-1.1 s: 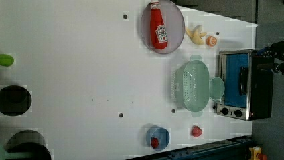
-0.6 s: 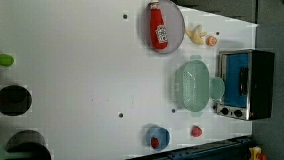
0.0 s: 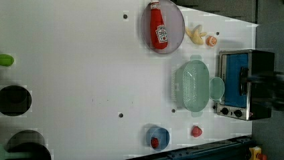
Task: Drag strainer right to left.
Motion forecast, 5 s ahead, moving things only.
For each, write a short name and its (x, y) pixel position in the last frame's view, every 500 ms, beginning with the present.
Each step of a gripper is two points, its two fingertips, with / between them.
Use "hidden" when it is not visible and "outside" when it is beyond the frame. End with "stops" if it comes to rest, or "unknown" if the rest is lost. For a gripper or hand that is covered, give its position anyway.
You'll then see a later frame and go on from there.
green oval strainer: (192, 86) (192, 86) (192, 86) (189, 86) (180, 86) (170, 87) (157, 85) (142, 92) (132, 95) (123, 95) (116, 92)
black robot gripper: (245, 80)/(253, 102) (191, 82)/(198, 100) (185, 75)/(189, 93) (181, 76)/(181, 96) (171, 79)/(172, 99) (159, 78)/(160, 99) (141, 75)/(143, 97) (126, 83)/(129, 106) (114, 85)/(116, 109) (104, 84)/(107, 108) (96, 82)/(99, 106)

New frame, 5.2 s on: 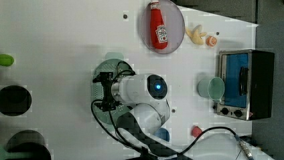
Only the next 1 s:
black robot gripper: (93, 80)/(95, 104) (114, 84)/(121, 109) (209, 37)/(217, 63)

